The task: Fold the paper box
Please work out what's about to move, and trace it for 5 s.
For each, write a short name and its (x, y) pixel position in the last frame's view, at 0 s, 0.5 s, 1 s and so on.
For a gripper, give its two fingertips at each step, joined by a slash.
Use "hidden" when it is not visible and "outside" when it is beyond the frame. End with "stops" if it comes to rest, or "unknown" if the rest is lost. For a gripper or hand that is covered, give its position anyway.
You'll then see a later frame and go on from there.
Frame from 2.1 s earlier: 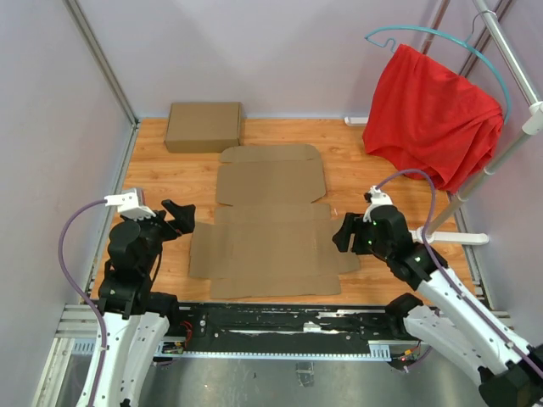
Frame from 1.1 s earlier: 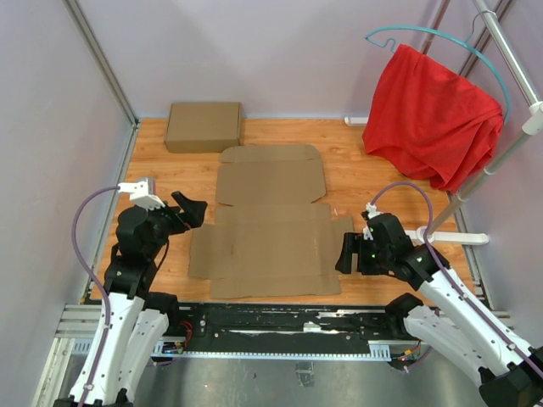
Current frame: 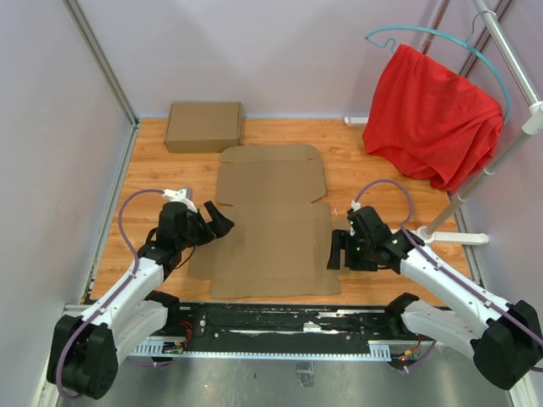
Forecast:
flat brown cardboard box blank: (272, 227) (272, 227) (273, 225) (274, 223) (273, 223) (273, 225) (273, 228) (259, 218) (269, 216) (275, 212) (278, 212)
robot's left gripper: (210, 231)/(232, 223) (220, 238)/(244, 232) (226, 240)/(250, 235) (228, 235)/(252, 230) (229, 236)/(252, 231) (228, 238)/(251, 233) (219, 245)/(243, 239) (214, 243)/(239, 237) (214, 259)/(238, 249) (214, 267)/(239, 257) (219, 269)/(245, 260)
robot's right gripper: (329, 266)/(352, 268) (325, 286)/(349, 288) (316, 286)/(338, 287) (310, 275)/(332, 276) (295, 279)/(317, 277) (302, 280)/(325, 275) (327, 280)/(327, 280) (315, 259)/(316, 258) (326, 258)/(327, 258) (331, 252)/(332, 252) (329, 257)/(329, 257)

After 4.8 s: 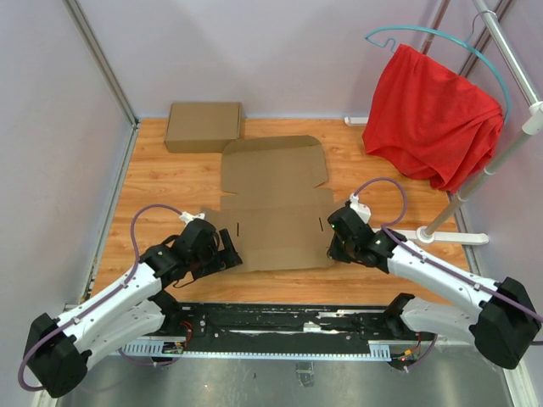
flat brown cardboard box blank: (276, 211) (280, 212) (280, 212) (279, 212) (278, 212) (278, 212) (278, 211) (278, 211) (277, 211) (276, 218) (274, 226)
robot's left gripper: (215, 270)/(241, 261) (227, 269)/(253, 262) (245, 268)/(271, 263) (249, 267)/(275, 262) (247, 268)/(272, 262) (249, 267)/(274, 262) (244, 246)/(270, 240) (245, 190)/(273, 186) (248, 210)/(274, 209) (247, 218)/(271, 215) (216, 199)/(242, 191)
robot's right gripper: (330, 252)/(330, 252) (329, 261)/(330, 261) (327, 263)/(328, 263) (321, 264)/(324, 264) (307, 263)/(319, 263) (300, 268)/(312, 267) (307, 255)/(324, 254) (328, 254)/(346, 253) (320, 258)/(337, 256) (316, 248)/(340, 245) (310, 207)/(338, 207)

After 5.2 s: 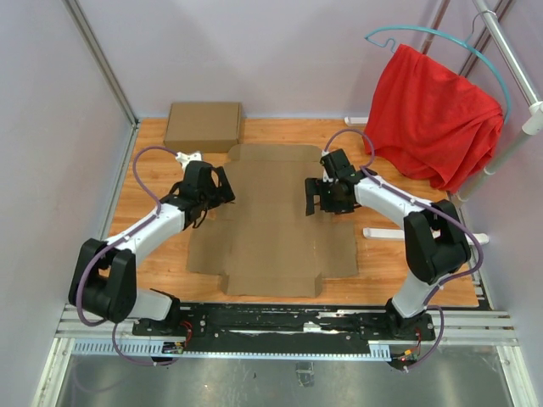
flat brown cardboard box blank: (274, 226) (274, 226) (274, 226) (273, 227) (273, 231) (266, 234) (264, 237) (265, 236) (265, 236) (261, 235) (259, 234)
robot's left gripper: (205, 201)/(230, 192) (209, 207)/(234, 199) (212, 205)/(236, 198) (216, 203)/(240, 197) (220, 204)/(242, 198) (231, 206)/(250, 200) (237, 211)/(256, 205) (238, 209)/(257, 204) stops
robot's right gripper: (308, 213)/(335, 213) (311, 207)/(337, 208) (309, 211)/(334, 211) (305, 209)/(329, 209) (305, 210)/(330, 211) (297, 214)/(323, 213) (294, 214)/(319, 212) (298, 212)/(324, 211) (301, 226)/(328, 226) (295, 227)/(321, 226) (287, 223)/(314, 221)

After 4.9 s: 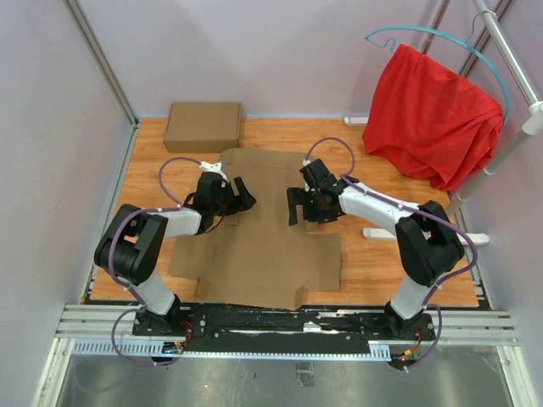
flat brown cardboard box blank: (259, 234) (259, 234) (259, 234) (268, 227) (276, 220) (273, 222) (273, 222) (273, 222) (277, 231) (277, 234) (282, 232)
robot's left gripper: (236, 206)/(255, 201) (238, 206)/(256, 201) (238, 206)/(257, 201) (237, 211)/(254, 205) (243, 231)/(259, 226) (228, 245)/(246, 239) (218, 199)/(240, 192) (220, 210)/(240, 203) (219, 221)/(237, 213) (221, 227)/(238, 219) (232, 231)/(249, 224)
robot's right gripper: (289, 224)/(316, 223) (265, 218)/(291, 215) (263, 223)/(289, 220) (266, 217)/(291, 216) (261, 192)/(284, 194) (251, 193)/(272, 193) (279, 189)/(304, 185) (319, 237)/(346, 239) (330, 248)/(358, 255) (320, 246)/(345, 253) (318, 231)/(343, 236)

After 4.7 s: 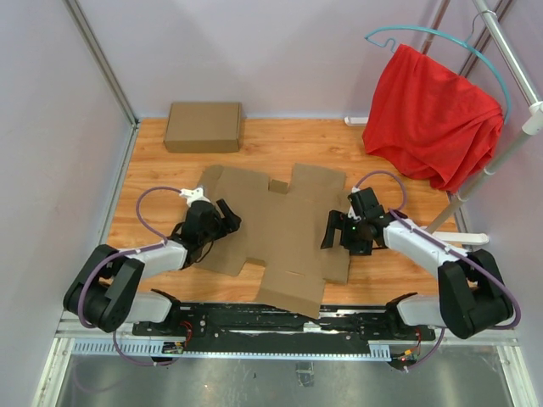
flat brown cardboard box blank: (279, 234) (284, 231) (288, 228) (289, 226) (287, 224) (275, 234) (271, 233) (271, 231) (271, 237) (272, 242) (273, 247)
robot's left gripper: (223, 229)/(240, 221) (235, 231)/(251, 224) (239, 231)/(255, 224) (244, 241)/(256, 237) (254, 256)/(266, 251) (234, 236)/(252, 229) (212, 197)/(233, 187) (204, 177)/(224, 165) (209, 171)/(228, 160) (205, 169)/(220, 156) (218, 165)/(230, 160)
robot's right gripper: (321, 246)/(347, 252) (318, 228)/(343, 232) (344, 234)/(353, 234) (352, 217)/(353, 217) (329, 186)/(330, 185) (311, 195)/(311, 195) (307, 190)/(307, 189) (300, 193)/(300, 193) (294, 199)/(294, 198) (297, 205)/(298, 205) (298, 209)/(298, 208)

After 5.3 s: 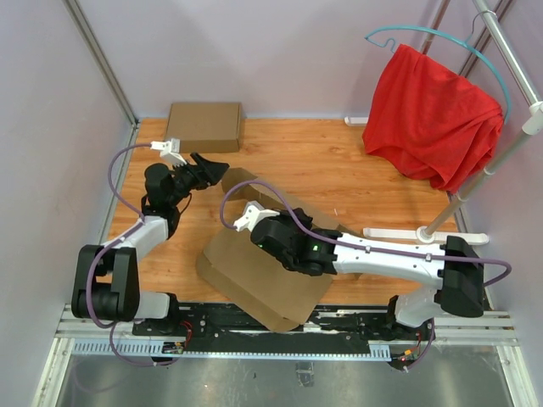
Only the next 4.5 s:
flat brown cardboard box blank: (273, 250) (274, 252) (274, 253) (274, 253) (272, 253) (268, 254) (264, 254) (257, 253) (253, 257) (251, 261)
robot's left gripper: (214, 167)/(227, 164) (218, 176)/(230, 175) (217, 179)/(229, 178) (218, 178)/(230, 178) (228, 178)/(228, 178) (225, 181)/(225, 181) (221, 184)/(221, 184) (224, 171)/(224, 171) (221, 196)/(221, 196) (216, 210)/(216, 210)
robot's right gripper: (298, 209)/(299, 208) (299, 210)/(299, 209) (298, 210)/(298, 210) (297, 211)/(298, 210) (297, 210)/(297, 209) (297, 206)/(298, 205) (294, 207)/(295, 206) (293, 206)/(293, 205) (283, 212)/(285, 209) (282, 238)/(291, 219)

